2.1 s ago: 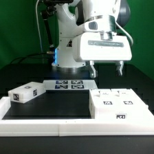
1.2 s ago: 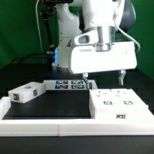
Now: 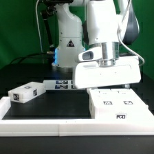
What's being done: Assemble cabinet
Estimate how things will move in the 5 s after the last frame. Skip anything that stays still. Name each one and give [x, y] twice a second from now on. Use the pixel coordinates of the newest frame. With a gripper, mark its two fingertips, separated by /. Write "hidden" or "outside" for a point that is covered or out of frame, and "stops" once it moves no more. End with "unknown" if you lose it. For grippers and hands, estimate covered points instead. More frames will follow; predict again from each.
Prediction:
white cabinet body with doors: [117, 106] [116, 106] [116, 105] [115, 105] [114, 102] [115, 98] [115, 94] [116, 94] [116, 93] [117, 94] [118, 95]
gripper: [96, 103]/[122, 100] [94, 105]/[120, 102] [102, 104]/[109, 103] [99, 104]/[106, 103] [100, 91]/[107, 91] [105, 72]/[112, 72] [105, 72]/[111, 72] [108, 66]/[114, 66] [111, 62]/[116, 61] [113, 59]/[117, 58] [102, 63]/[119, 61]

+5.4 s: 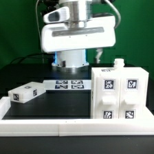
white rectangular cabinet top: [27, 92] [27, 92] [27, 92] [27, 92] [27, 92] [27, 92] [27, 92] [28, 93] [34, 92] [50, 81] [68, 67]
gripper: [66, 67]/[93, 65] [47, 69]/[75, 67] [38, 70]/[64, 70] [28, 72]/[54, 72] [16, 75]/[39, 77] [15, 79]/[38, 81] [13, 89]/[35, 92] [17, 91]/[36, 93] [24, 91]/[40, 93] [48, 68]/[67, 68] [75, 47]/[96, 47]

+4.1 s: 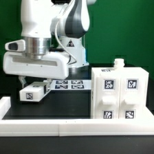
white rectangular cabinet top: [35, 91] [53, 78] [72, 65] [90, 51] [108, 42] [115, 42] [119, 46] [120, 54] [120, 60] stops
gripper: [28, 88]/[45, 90] [53, 63]/[72, 63] [80, 47]/[101, 47] [80, 50]/[101, 50] [94, 39]/[118, 39] [96, 40]/[119, 40] [105, 44]/[130, 45] [106, 52]/[130, 52] [105, 58]/[130, 59] stops

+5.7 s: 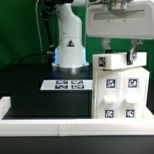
gripper: [110, 58]/[130, 60] [113, 58]/[125, 60] [119, 58]/[119, 61] [122, 58]/[118, 61] [125, 47]/[123, 49] [120, 47]/[132, 48] [114, 47]/[143, 46] [109, 48]/[146, 46] [110, 50]/[143, 48] [110, 51]/[136, 48] [110, 60]/[128, 56]

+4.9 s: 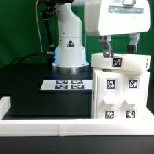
gripper: [111, 57]/[130, 54] [109, 62]/[125, 59] [107, 62]/[127, 60] [108, 61]/[133, 60] [108, 61]/[134, 61] [112, 60]/[135, 61] [116, 60]/[129, 61] [122, 60]/[124, 63] [124, 60]/[123, 63] [126, 52]/[129, 53] [120, 51]/[137, 51]

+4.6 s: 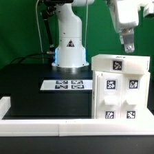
gripper: [127, 50]/[130, 50] [119, 50]/[141, 50] [114, 51]/[148, 49] [108, 51]/[146, 48] [113, 53]/[140, 51] [114, 58]/[131, 55] [111, 64]/[127, 60] [112, 63]/[125, 61] [107, 62]/[130, 61] [108, 61]/[134, 62] [109, 61]/[133, 63]

